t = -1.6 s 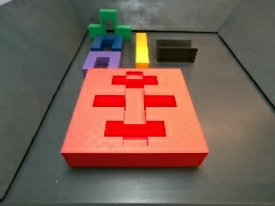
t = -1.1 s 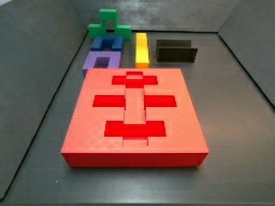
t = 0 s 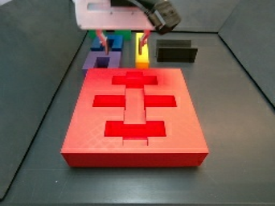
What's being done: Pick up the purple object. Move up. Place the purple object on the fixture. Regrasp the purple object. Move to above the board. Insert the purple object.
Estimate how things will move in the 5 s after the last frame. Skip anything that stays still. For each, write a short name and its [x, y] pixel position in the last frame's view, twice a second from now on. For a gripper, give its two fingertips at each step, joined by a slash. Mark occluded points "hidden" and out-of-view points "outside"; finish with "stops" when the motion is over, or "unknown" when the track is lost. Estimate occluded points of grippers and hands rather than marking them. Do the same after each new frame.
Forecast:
purple U-shaped block: [102, 64] [102, 64] [102, 64] [102, 64] [102, 64] [102, 63] [103, 61] [104, 59] [106, 55] [113, 45] [121, 36]
gripper: [139, 53]/[109, 53] [130, 63]/[100, 63] [130, 69]/[101, 69] [129, 71]/[100, 70] [127, 73]/[99, 72] [120, 72]/[108, 72] [121, 70]/[108, 70] [123, 67]/[110, 67] [122, 59]/[108, 59] [128, 46]/[114, 46] [141, 42]/[127, 42]

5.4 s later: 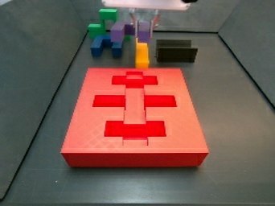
purple U-shaped block: [131, 32] [140, 26] [149, 21] [158, 17] [165, 14] [172, 14] [177, 20] [181, 29] [181, 35] [181, 40] [181, 43]
gripper: [151, 37]/[137, 36] [160, 31]/[146, 29] [170, 24]/[156, 22] [179, 17]/[164, 16] [188, 4]/[172, 4] [193, 10]/[178, 10] [198, 10]/[183, 11] [201, 25]/[188, 26] [203, 34]/[190, 35] [200, 40]/[188, 41] [209, 39]/[180, 41]

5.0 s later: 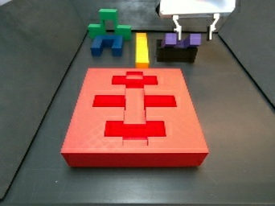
gripper: [209, 39]/[180, 41] [213, 35]/[184, 36] [216, 39]/[187, 38] [218, 35]/[189, 34] [215, 33]/[187, 32] [210, 32]/[182, 31] [210, 37]/[183, 35] [212, 39]/[185, 39] [210, 42]/[183, 42] [205, 42]/[188, 42] [202, 42]/[189, 42]

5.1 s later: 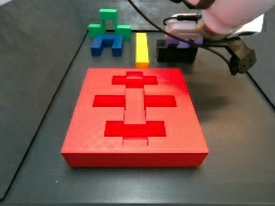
purple U-shaped block: [184, 40] [184, 37] [184, 37] [192, 1] hidden hidden hidden hidden [110, 18] [125, 69] [145, 95]
gripper: [202, 41]/[190, 41] [202, 38]/[190, 38] [202, 37]/[190, 38] outside outside outside outside outside outside [167, 61]/[139, 61] [182, 88]/[155, 87]

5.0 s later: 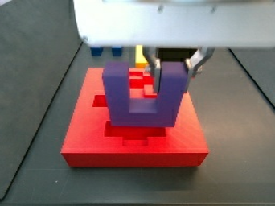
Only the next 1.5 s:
purple U-shaped block: [145, 95] [131, 107] [137, 109] [136, 116]
gripper: [182, 88]/[155, 87] [167, 101]/[142, 100] [172, 102]/[147, 101] [169, 108]/[146, 108]

